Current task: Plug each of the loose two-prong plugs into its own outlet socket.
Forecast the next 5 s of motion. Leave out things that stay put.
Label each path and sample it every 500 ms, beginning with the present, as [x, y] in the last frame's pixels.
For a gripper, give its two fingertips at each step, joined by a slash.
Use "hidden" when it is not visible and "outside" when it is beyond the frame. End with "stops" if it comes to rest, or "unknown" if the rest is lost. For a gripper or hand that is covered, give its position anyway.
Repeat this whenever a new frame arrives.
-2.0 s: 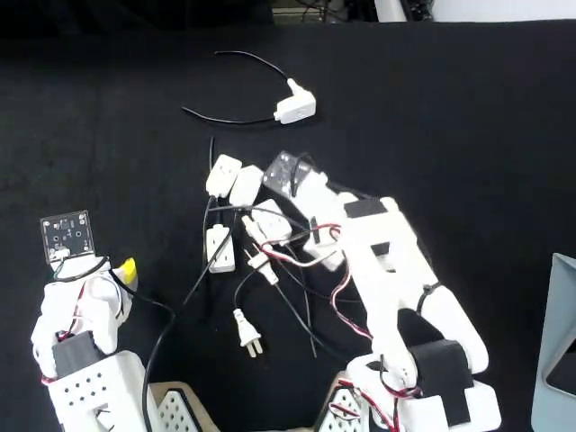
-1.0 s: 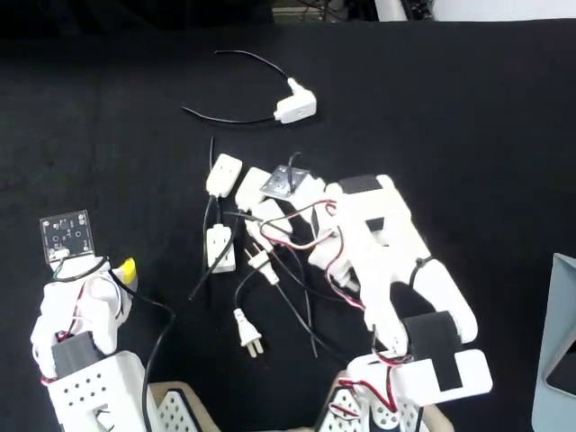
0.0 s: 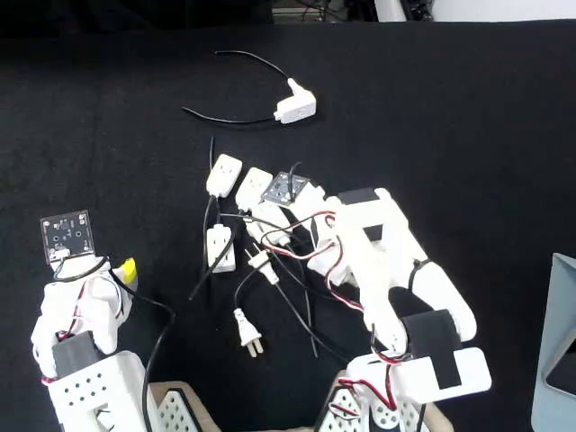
white two-prong plug with black cord: hidden hidden hidden hidden hidden hidden [274, 230] [249, 259] [252, 259] [261, 251] [274, 245]
left gripper: [124, 261]/[132, 258] [124, 261]/[132, 258] [124, 261]/[132, 258] [124, 261]/[132, 258] [119, 256]/[136, 248] [117, 241]/[154, 226] [152, 225]/[205, 226] [181, 222]/[231, 231] [188, 219]/[230, 230] [172, 222]/[213, 230] [172, 212]/[211, 220]
right gripper: [334, 274]/[341, 267] [342, 276]/[350, 269] [350, 281]/[357, 274] [350, 266]/[358, 260] [326, 251]/[335, 245] [292, 247]/[303, 239] [267, 234]/[280, 226] [237, 258]/[249, 245] [239, 258]/[252, 246] [248, 252]/[263, 241] [261, 245]/[277, 236]

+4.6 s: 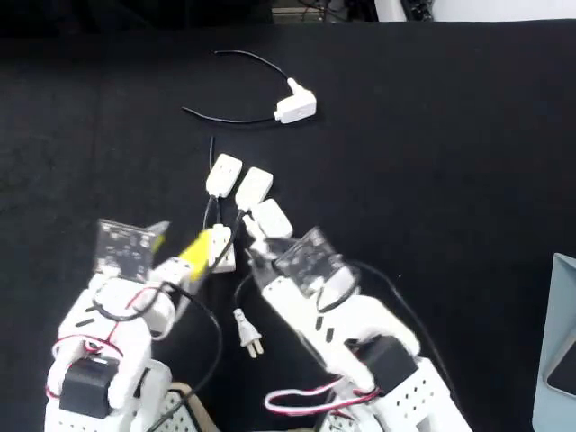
white outlet socket with black cord: [223, 175] [223, 175] [223, 175] [219, 175] [187, 194] [184, 235] [170, 241] [167, 237] [160, 237] stops
white two-prong plug with black cord: [263, 249] [276, 244] [290, 239] stops
left gripper: [168, 222]/[210, 230] [172, 210]/[211, 217] [176, 197]/[212, 203] [187, 205]/[203, 214] [153, 214]/[162, 223] [148, 253]/[161, 267] [144, 255]/[169, 262] [144, 232]/[172, 240] [128, 220]/[155, 226] [128, 223]/[154, 230] [143, 235]/[170, 247]
right gripper: [249, 251]/[265, 240] [264, 243]/[279, 234] [278, 236]/[293, 229] stops

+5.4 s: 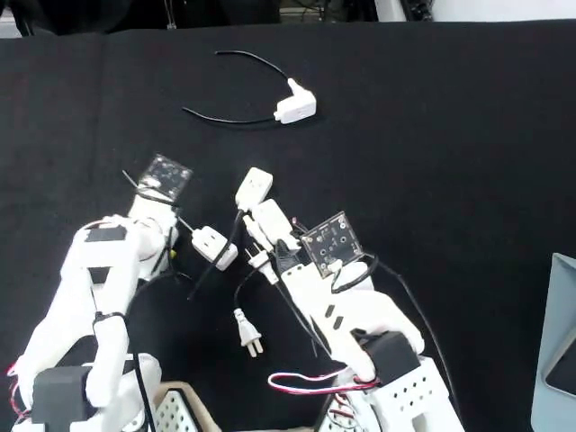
white outlet socket with black cord: [161, 247] [184, 282] [182, 279] [181, 279] [180, 280] [180, 280] [180, 280] [180, 280] [180, 281] [184, 285] [214, 218]
white two-prong plug with black cord: [289, 239] [289, 239] [278, 243] [224, 245] [197, 250] [187, 256] [186, 257] [188, 256] [187, 260] [189, 265] [229, 200]
left gripper: [148, 241]/[174, 255] [169, 277]/[199, 294] [150, 267]/[166, 270] [134, 265]/[144, 263] [130, 266]/[139, 265] stops
right gripper: [277, 239]/[292, 230] [277, 239]/[292, 230] [264, 245]/[281, 233] [214, 250]/[229, 238] [187, 257]/[202, 245] [176, 263]/[191, 251] [175, 264]/[190, 252] [177, 263]/[192, 251] [177, 265]/[193, 254] [179, 268]/[195, 258] [220, 204]/[238, 197]

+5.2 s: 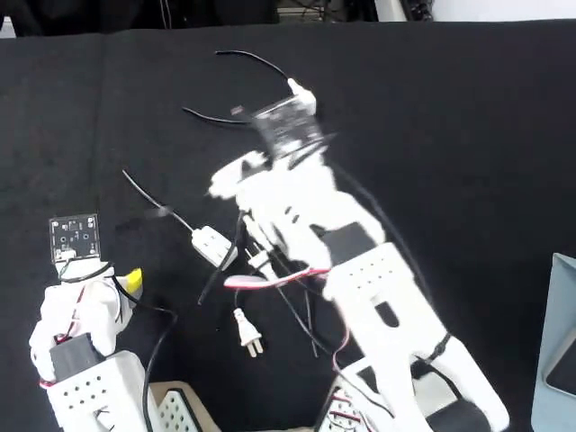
white outlet socket with black cord: [232, 177] [263, 162] [293, 146] [318, 133] stops
white two-prong plug with black cord: [254, 161] hidden hidden hidden hidden [331, 120] stops
right gripper: [245, 166]/[265, 160] [267, 161]/[290, 154] [288, 156]/[315, 149] [299, 167]/[328, 158] [266, 242]/[291, 228] [239, 303]/[262, 285] [238, 312]/[262, 293] [235, 313]/[258, 294] [238, 301]/[261, 284] [242, 312]/[262, 296] [245, 316]/[260, 303]

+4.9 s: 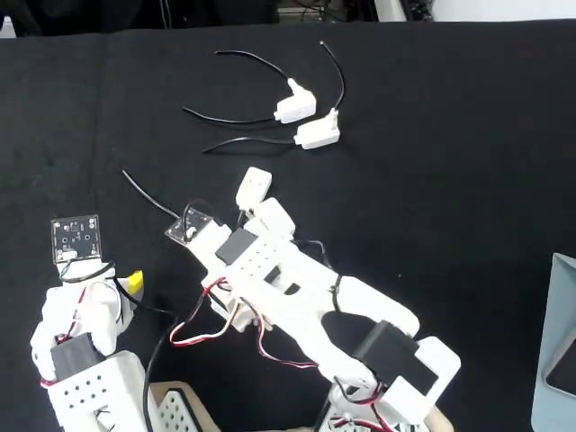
white two-prong plug with black cord: hidden [256, 319] [259, 322] [261, 326] hidden hidden [209, 270] [223, 258] [240, 242] [256, 228] [257, 227]
left gripper: [133, 273]/[142, 271] [133, 273]/[142, 271] [133, 273]/[142, 271] [131, 270]/[143, 266] [117, 255]/[149, 244] [123, 238]/[170, 226] [141, 223]/[201, 215] [146, 224]/[208, 223] [151, 226]/[199, 233] [157, 229]/[183, 246] [166, 220]/[184, 249]
right gripper: [244, 315]/[260, 301] [248, 319]/[259, 309] [251, 322]/[262, 312] [249, 317]/[260, 307] [231, 278]/[243, 268] [215, 269]/[229, 258] [200, 278]/[217, 267] [213, 264]/[230, 253] [232, 249]/[250, 239] [252, 236]/[269, 228] [258, 233]/[275, 226]

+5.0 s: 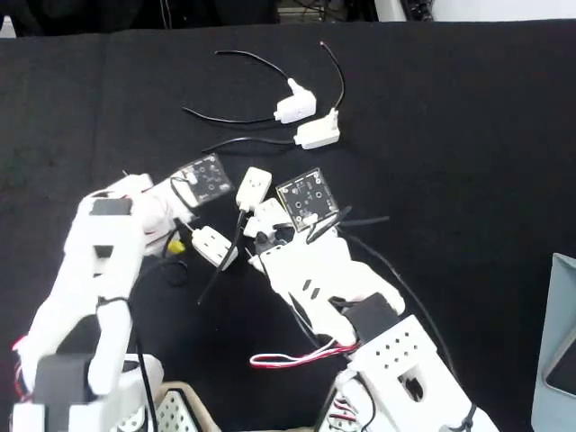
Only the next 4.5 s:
white outlet socket with black cord: [215, 247] [215, 247] [216, 245] [217, 244] [217, 244] hidden hidden [213, 236] stops
white two-prong plug with black cord: [257, 227] [257, 227] [257, 227] [257, 227] [286, 219] [307, 210] stops
left gripper: [166, 220]/[184, 249] [178, 215]/[188, 238] [172, 225]/[174, 251] [161, 235]/[163, 263] [181, 238]/[188, 265] [203, 241]/[212, 266] [212, 246]/[218, 268] [192, 252]/[203, 266] [194, 247]/[211, 263] [202, 230]/[224, 253]
right gripper: [258, 233]/[275, 226] [258, 233]/[275, 226] [258, 233]/[275, 226] [258, 233]/[275, 226] [282, 223]/[298, 219] [299, 213]/[316, 213] stops

